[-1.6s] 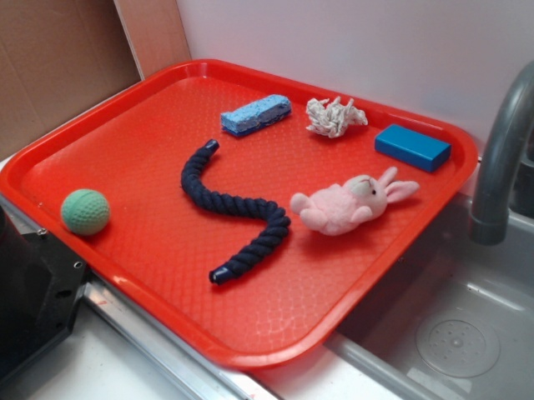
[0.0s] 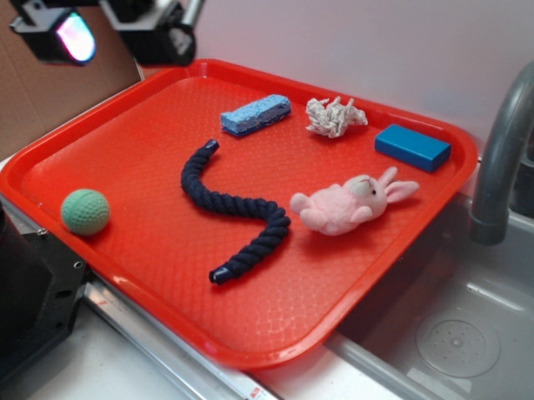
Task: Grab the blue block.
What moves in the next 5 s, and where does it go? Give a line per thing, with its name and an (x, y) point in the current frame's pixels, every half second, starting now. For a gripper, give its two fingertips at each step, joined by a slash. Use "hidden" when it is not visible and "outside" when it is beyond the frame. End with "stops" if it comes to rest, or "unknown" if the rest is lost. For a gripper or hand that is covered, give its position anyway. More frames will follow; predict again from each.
robot's right gripper: (93, 64)/(170, 62) (242, 97)/(316, 89) (311, 98)/(383, 93) (348, 104)/(418, 106) (339, 134)/(405, 141) (349, 128)/(415, 136) (298, 116)/(367, 125) (319, 116)/(390, 121) (335, 133)/(404, 139) (349, 112)/(419, 115) (361, 123)/(428, 128)

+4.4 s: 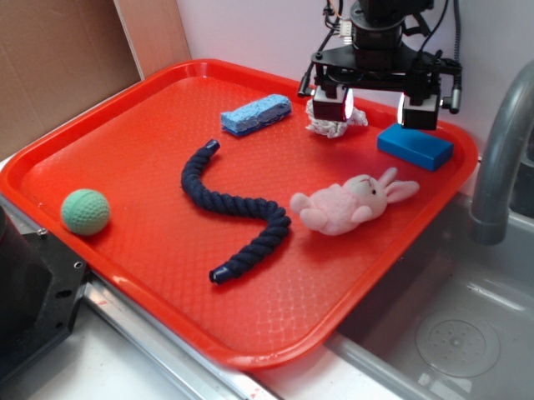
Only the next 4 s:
blue block: (415, 148) (413, 149) (404, 157) (368, 173) (357, 177) (357, 177) (357, 177) (350, 176) (269, 96)
pink plush bunny: (350, 204) (350, 204) (354, 204) (337, 228) (331, 236) (331, 236) (331, 236) (325, 237) (316, 236)
green ball: (85, 212) (88, 211) (99, 205) (91, 209) (91, 209) (88, 210) stops
robot's right gripper: (347, 115)/(416, 118) (357, 125)/(424, 129) (367, 128)/(433, 133) (293, 164)/(361, 171) (292, 127)/(360, 136) (314, 123)/(386, 106) (324, 168)/(392, 149) (327, 190)/(379, 181) (259, 101)/(304, 105)

